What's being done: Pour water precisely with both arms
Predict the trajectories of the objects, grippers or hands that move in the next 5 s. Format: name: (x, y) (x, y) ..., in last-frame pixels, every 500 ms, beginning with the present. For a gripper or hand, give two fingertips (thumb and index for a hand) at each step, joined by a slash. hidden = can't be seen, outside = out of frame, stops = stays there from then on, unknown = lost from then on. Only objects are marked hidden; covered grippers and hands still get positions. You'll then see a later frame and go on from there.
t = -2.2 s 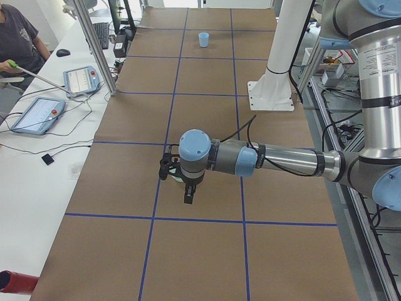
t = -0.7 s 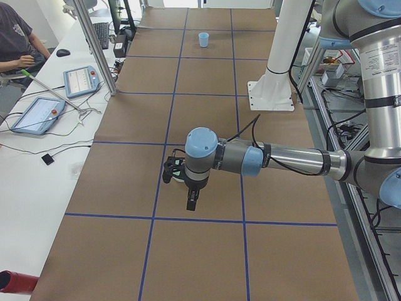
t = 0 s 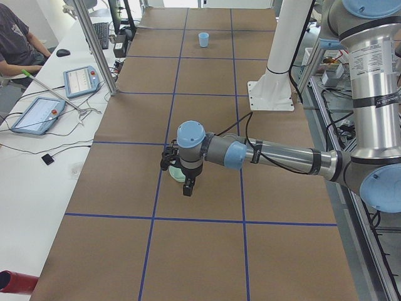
pale green bowl: (180, 173) (180, 173) (180, 173) (180, 172) (179, 172) (179, 169) hidden hidden (189, 90) stops
robot's left gripper: (189, 193)/(195, 173) (182, 189)/(188, 172) (178, 189)/(183, 172) (177, 188)/(182, 173) (176, 187)/(181, 175) (177, 175)/(177, 175) (175, 137)/(175, 137) (190, 104)/(190, 104) (194, 95)/(194, 94) stops

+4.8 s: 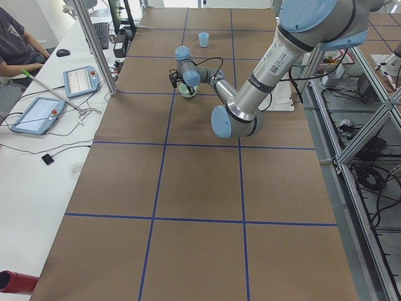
robot's left gripper: (192, 94)/(192, 94) (192, 95)/(191, 93) (193, 89)/(190, 80) (201, 90)/(197, 77) (202, 94)/(198, 81) (202, 98)/(197, 85) (204, 102)/(199, 89) stops
robot's right gripper: (205, 2)/outside (205, 2)/outside (205, 3)/outside (207, 11)/(202, 7) (209, 24)/(204, 20) (210, 29)/(204, 24) (209, 31)/(204, 27) (210, 33)/(205, 29) (211, 34)/(205, 30) stops

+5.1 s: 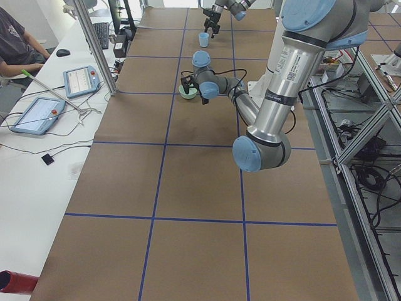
light blue cup: (204, 40) (204, 40) (204, 40) (204, 40) (204, 40) (203, 40) (203, 40) (203, 40) (202, 40) (199, 43) (194, 46)
robot's right gripper: (212, 37)/(205, 32) (211, 37)/(204, 33) (210, 38)/(204, 33) (209, 39)/(203, 34) (208, 39)/(202, 35) (207, 40)/(202, 35) (207, 40)/(201, 35) (206, 40)/(201, 36) (205, 41)/(201, 37) (203, 42)/(199, 38) (197, 44)/(193, 40)

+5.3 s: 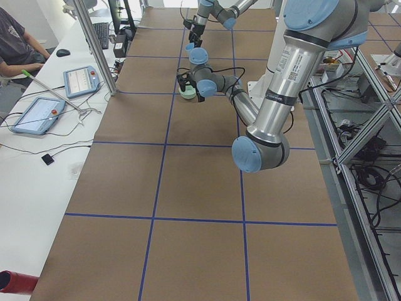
light blue cup: (190, 49) hidden hidden hidden hidden (185, 75) (185, 76) (184, 75) (183, 73) (182, 70) (182, 65)
robot's left gripper: (200, 101)/(195, 88) (197, 102)/(192, 89) (196, 106)/(192, 93) (197, 119)/(194, 105) (197, 125)/(195, 111) stops
robot's right gripper: (194, 52)/(190, 48) (199, 67)/(194, 61) (198, 76)/(193, 69) (195, 80)/(189, 74) (194, 78)/(187, 72) (191, 77)/(184, 71) (191, 77)/(182, 72) (191, 78)/(182, 75) (189, 74)/(180, 72) (188, 71)/(178, 70) (188, 70)/(178, 69)

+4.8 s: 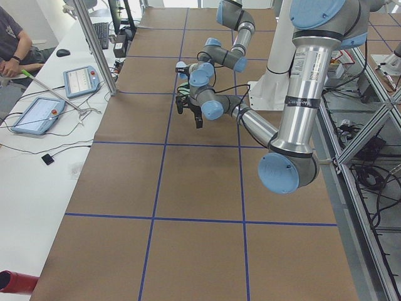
light blue cup: (182, 69) (183, 59) (185, 49) (188, 41) (192, 34) (196, 28) (198, 29) (200, 32) (201, 35) (200, 38) (199, 40)
hand on the right: (2, 69)/(4, 76) (6, 69)/(8, 76) (9, 69)/(12, 76) outside outside outside outside outside outside outside outside
robot's right gripper: (188, 70)/(178, 70) (188, 67)/(179, 64) (190, 58)/(183, 51) (191, 36)/(186, 29) (195, 31)/(192, 25) (198, 29)/(195, 24) (200, 27)/(196, 23) (203, 32)/(199, 29) (204, 36)/(199, 33) (202, 39)/(198, 35) (202, 40)/(198, 37)

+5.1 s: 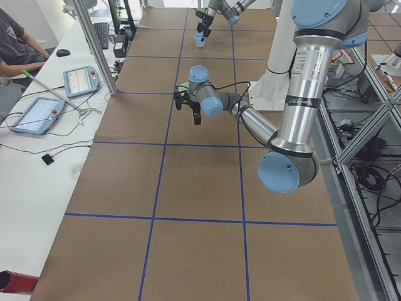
robot's left gripper: (196, 124)/(194, 110) (196, 124)/(194, 110) (196, 124)/(194, 110) (196, 124)/(194, 110) (196, 124)/(194, 110) (196, 124)/(194, 110) (195, 120)/(192, 106) (193, 103)/(190, 92) (193, 100)/(191, 89) (191, 101)/(189, 93) (189, 95)/(189, 95)
robot's right gripper: (202, 40)/(198, 37) (202, 40)/(198, 36) (202, 40)/(198, 36) (204, 39)/(198, 34) (208, 35)/(202, 30) (211, 28)/(205, 24) (203, 20)/(200, 16) (199, 14)/(197, 10) (196, 8)/(193, 4) stops

